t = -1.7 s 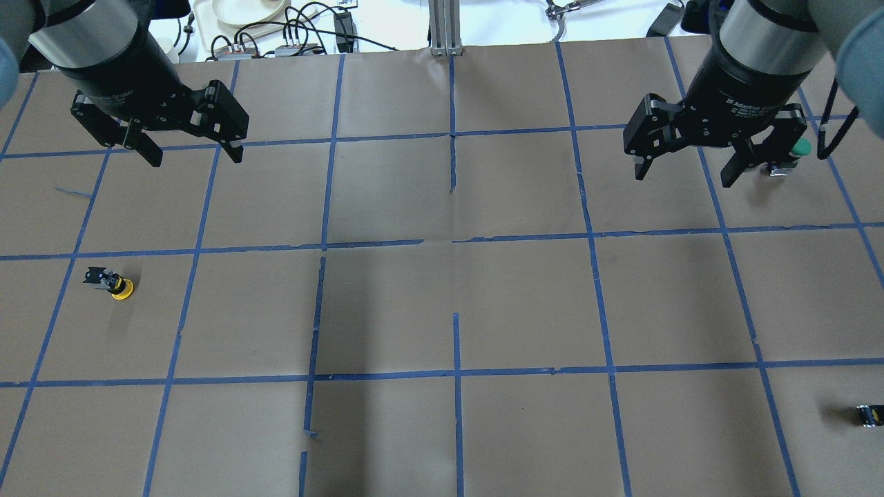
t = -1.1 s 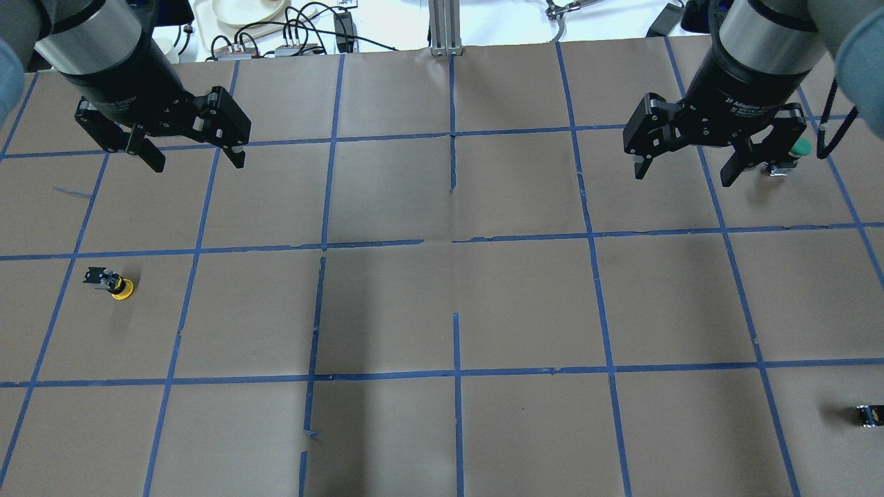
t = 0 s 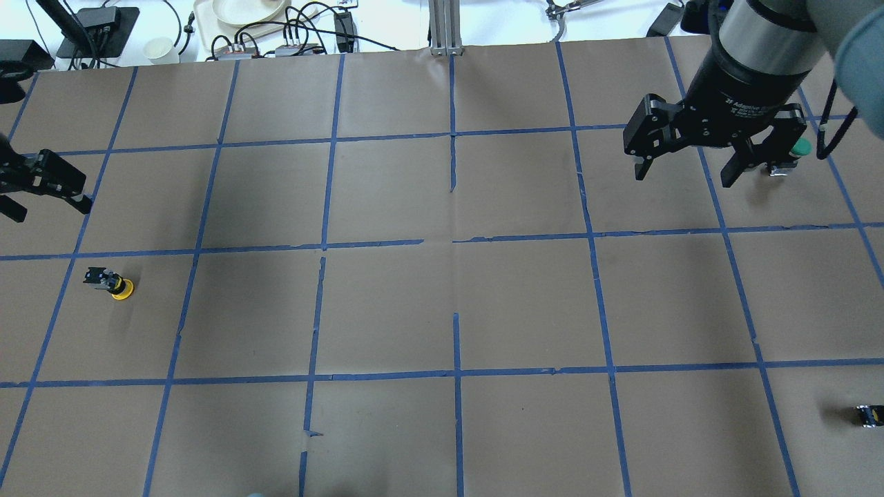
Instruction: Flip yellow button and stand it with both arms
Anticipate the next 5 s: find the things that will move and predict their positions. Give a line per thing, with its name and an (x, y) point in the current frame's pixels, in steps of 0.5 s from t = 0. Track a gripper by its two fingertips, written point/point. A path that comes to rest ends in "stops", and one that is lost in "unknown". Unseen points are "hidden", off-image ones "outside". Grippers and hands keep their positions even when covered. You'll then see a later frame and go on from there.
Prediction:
yellow push button: (109, 283) (109, 283) (109, 283) (109, 283) (109, 283) (109, 283) (109, 283) (118, 253) (192, 208) (304, 154) (359, 113)
robot's left gripper: (27, 217)/(87, 209) (36, 232)/(86, 226) (52, 263)/(98, 256) (80, 287)/(124, 283) (81, 284)/(122, 281) (80, 279)/(121, 277) (92, 280)/(114, 279) (98, 250)/(119, 251) (176, 204)/(194, 202) (292, 159)/(305, 148) (377, 104)/(382, 80)
robot's right gripper: (641, 174)/(720, 181) (641, 175)/(720, 182) (641, 174)/(720, 181) (641, 174)/(720, 181) (660, 165)/(739, 176) (704, 153)/(781, 177) (673, 138)/(741, 174) (608, 119)/(669, 165) (558, 119)/(617, 169) (506, 88)/(553, 153) (482, 13)/(506, 93)

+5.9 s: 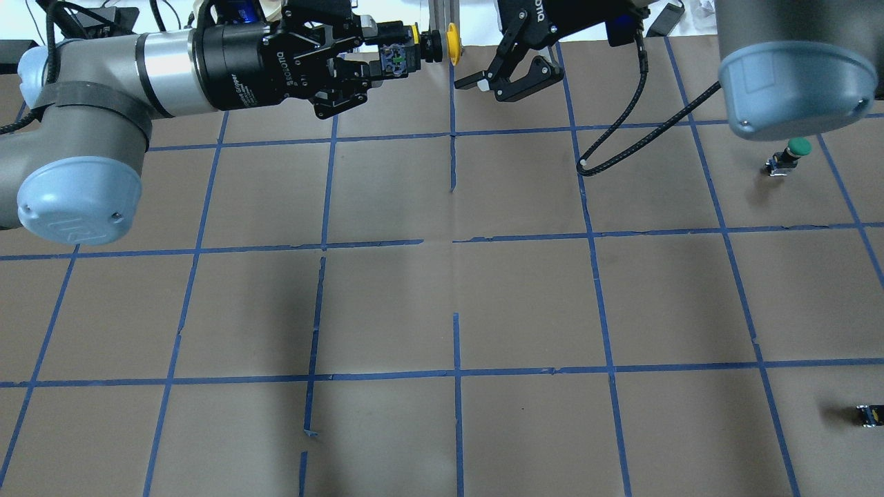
yellow push button: (417, 50) (417, 50) (417, 50) (412, 46) (450, 28) (530, 79) (622, 149) (732, 195) (769, 216) (804, 237) hidden
robot's left gripper: (411, 64)/(409, 33) (411, 64)/(409, 33) (411, 65)/(409, 34) (408, 74)/(404, 24) (399, 84)/(392, 10) (381, 114)/(396, 56) (336, 154)/(381, 123) (244, 168)/(304, 157) (209, 156)/(275, 148) (194, 170)/(263, 166) (198, 163)/(266, 159)
robot's right gripper: outside/(459, 83) (438, 2)/(453, 83) (434, 27)/(441, 66) (429, 25)/(436, 64) (461, 10)/(466, 49) (540, 35)/(551, 68) (621, 128)/(645, 146) (724, 172)/(752, 186) (791, 197)/(820, 210) (817, 217)/(844, 230) (832, 223)/(856, 238)

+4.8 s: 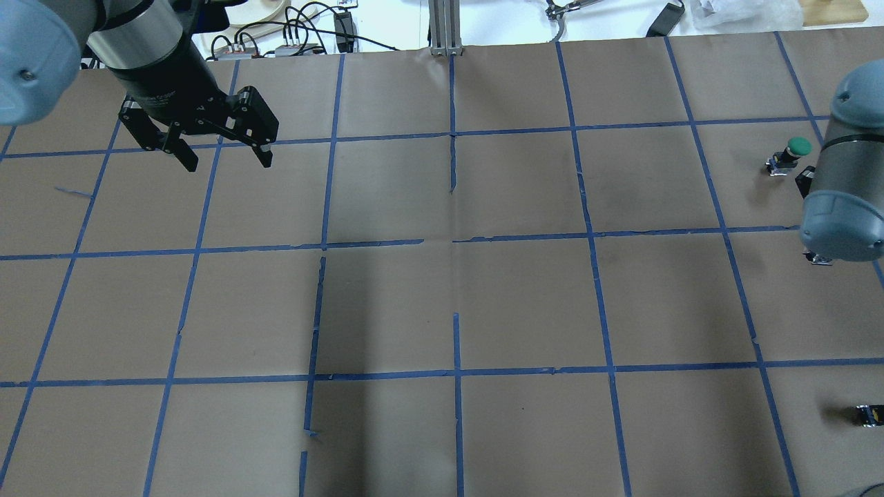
robot's left gripper: (199, 167)/(267, 162) (196, 161)/(264, 157) (196, 160)/(265, 156) (197, 159)/(265, 154) (194, 155)/(263, 150) stops
robot's right gripper: (831, 219)/(856, 233) (832, 231)/(855, 247) (832, 237)/(854, 253) (831, 238)/(852, 254) (830, 238)/(859, 258) (821, 230)/(874, 262) (823, 223)/outside (816, 194)/outside (743, 165)/(820, 183) (636, 160)/(715, 169) (607, 183)/(682, 190)

